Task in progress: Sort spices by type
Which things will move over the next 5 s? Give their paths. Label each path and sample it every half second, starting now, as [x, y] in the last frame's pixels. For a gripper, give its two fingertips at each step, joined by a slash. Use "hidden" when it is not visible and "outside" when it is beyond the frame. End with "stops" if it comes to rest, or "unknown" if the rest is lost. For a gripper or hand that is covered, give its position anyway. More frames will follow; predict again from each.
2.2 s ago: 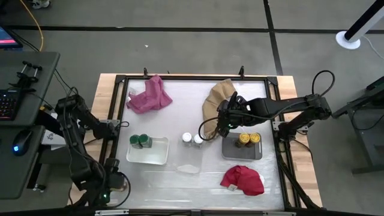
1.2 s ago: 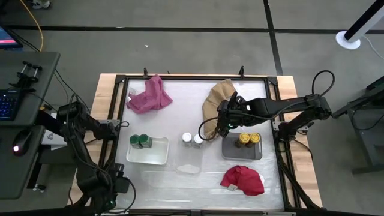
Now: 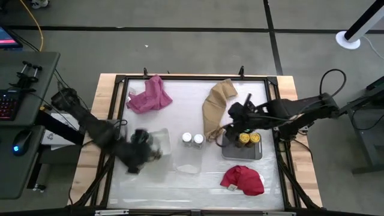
yellow-lidded spice jar: [155, 155] [186, 147] [213, 141] [225, 141] [230, 141] [229, 141] [229, 141] [228, 142] stops
robot's left gripper: [151, 150]/[150, 159] [184, 132]/[182, 141] [219, 137]/[217, 146] [229, 139]/[226, 147] [226, 136]/[224, 144] [226, 137]/[223, 146] [226, 137]/[223, 146] [227, 136]/[223, 148] [222, 132]/[219, 145] [204, 120]/[202, 132] [166, 140]/[166, 149]
robot's right gripper: [223, 126]/[230, 116] [226, 133]/[234, 123] [228, 132]/[236, 123] [235, 136]/[243, 127] [236, 146]/[236, 145] [228, 146]/[228, 146] [227, 144]/[227, 144] [227, 144]/[227, 144] [229, 148]/[229, 148] [230, 149]/[230, 149] [228, 146]/[228, 146]

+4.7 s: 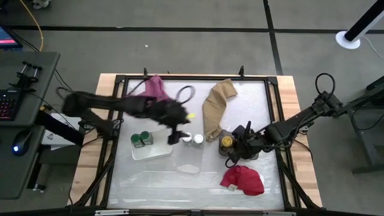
robot's left gripper: [190, 123]/[190, 136] [152, 155]/[153, 157] [138, 171]/[138, 171] [139, 160]/[139, 160] [132, 168]/[132, 168] [165, 121]/[165, 121] [152, 119]/[152, 119] [149, 122]/[149, 122] stops
robot's right gripper: [230, 147]/[230, 147] [226, 144]/[226, 144] [224, 138]/[224, 138] [224, 139]/[224, 139] [224, 144]/[224, 144] [221, 139]/[221, 139] [223, 145]/[223, 145] [224, 145]/[225, 145] [229, 135]/[229, 135] [241, 125]/[241, 125] [240, 126]/[240, 126]

